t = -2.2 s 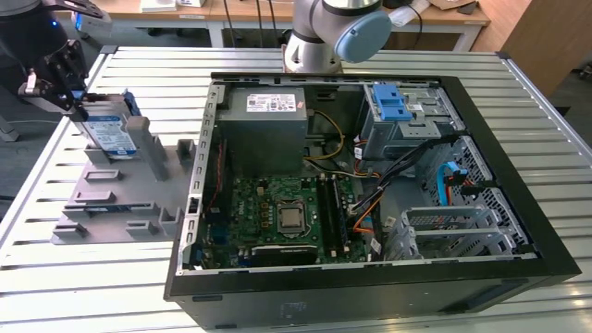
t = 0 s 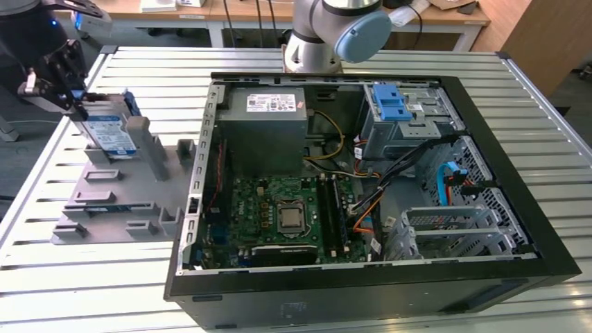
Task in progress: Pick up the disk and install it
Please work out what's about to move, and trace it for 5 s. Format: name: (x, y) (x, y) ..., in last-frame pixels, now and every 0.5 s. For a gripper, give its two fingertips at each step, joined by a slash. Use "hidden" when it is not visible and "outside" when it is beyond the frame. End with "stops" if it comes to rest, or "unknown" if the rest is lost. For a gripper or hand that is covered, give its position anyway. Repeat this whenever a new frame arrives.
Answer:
hard disk in blue caddy: (113, 126) (112, 125) (112, 123) (110, 121) (109, 119) (108, 118) (107, 116) (105, 114) (104, 112) stops
black robot gripper: (80, 117)/(84, 105) (79, 115)/(83, 104) (78, 113)/(82, 102) (77, 111)/(81, 100) (75, 109)/(79, 98) (73, 107)/(77, 96) (71, 105)/(75, 94) (69, 103)/(73, 92) (67, 100)/(71, 89) (65, 97)/(69, 86) (64, 95)/(68, 84)

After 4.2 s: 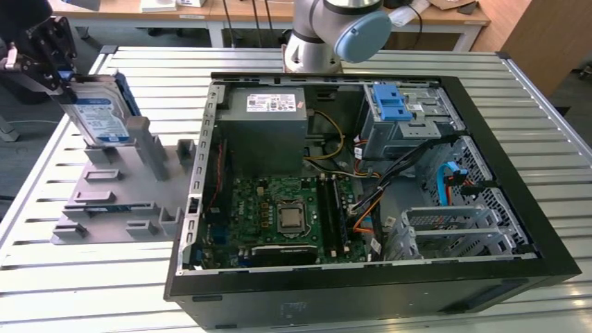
hard disk in blue caddy: (104, 111) (103, 108) (102, 107) (101, 106) (101, 105) (99, 102) (97, 100) (96, 98) (95, 96) (94, 94) (92, 92)
black robot gripper: (67, 99)/(70, 88) (65, 96)/(68, 85) (63, 94)/(67, 83) (62, 93)/(66, 82) (61, 92)/(65, 80) (59, 89)/(63, 78) (58, 86)/(61, 75) (56, 83)/(59, 72) (53, 81)/(57, 70) (52, 78)/(56, 67) (50, 76)/(54, 65)

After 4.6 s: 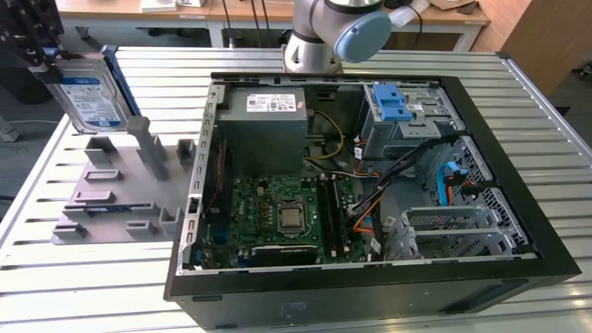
hard disk in blue caddy: (93, 93) (92, 91) (91, 89) (90, 88) (89, 85) (88, 84) stops
black robot gripper: (52, 78)/(56, 67) (50, 75)/(54, 64) (49, 73)/(52, 62) (48, 72)/(51, 61) (46, 69)/(50, 58) (45, 68)/(49, 57) (44, 67)/(48, 56) stops

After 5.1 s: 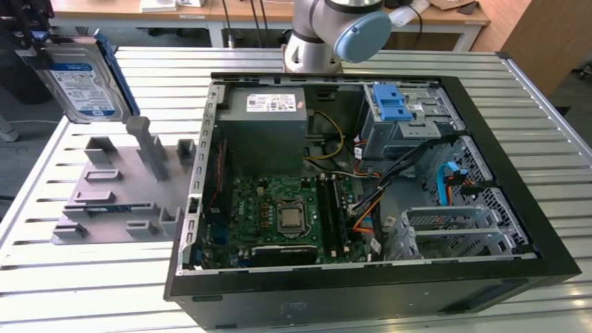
hard disk in blue caddy: (86, 80) (84, 77) (82, 74) (81, 71) (79, 68) (77, 65) (76, 63) (74, 60) (73, 57) (72, 54) (70, 51)
black robot gripper: (42, 63)/(45, 52) (40, 60)/(44, 49) (37, 57)/(42, 46) (35, 54)/(40, 43) (32, 50)/(37, 39) (30, 47)/(35, 36) (28, 44)/(32, 33) (25, 41)/(30, 30) (23, 38)/(28, 27) (21, 35)/(26, 24) (19, 31)/(24, 20)

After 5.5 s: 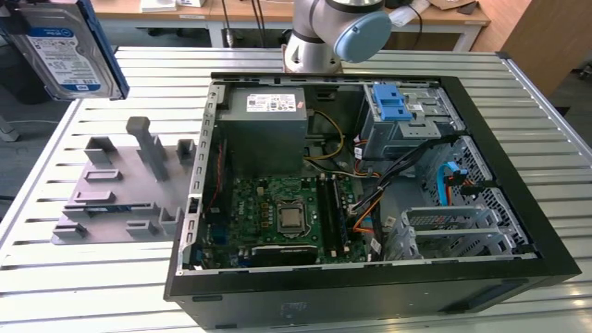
hard disk in blue caddy: (68, 48) (67, 45) (65, 41) (64, 38) (62, 35) (60, 31) (59, 28) (57, 24) (56, 21) stops
black robot gripper: (17, 28)/(21, 17) (14, 24)/(18, 13) (11, 21)/(16, 10) (9, 16)/(13, 6) (6, 12)/(11, 2) (3, 7)/(8, 0) outside outside outside outside outside

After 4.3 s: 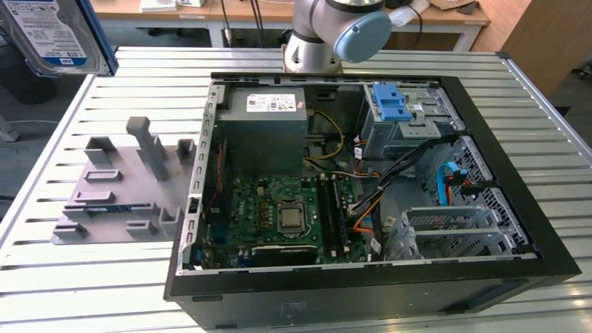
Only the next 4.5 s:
hard disk in blue caddy: (55, 19) (56, 19) (57, 19) (59, 19) (60, 19) (63, 19) (66, 19) (70, 19) (74, 19) (77, 19)

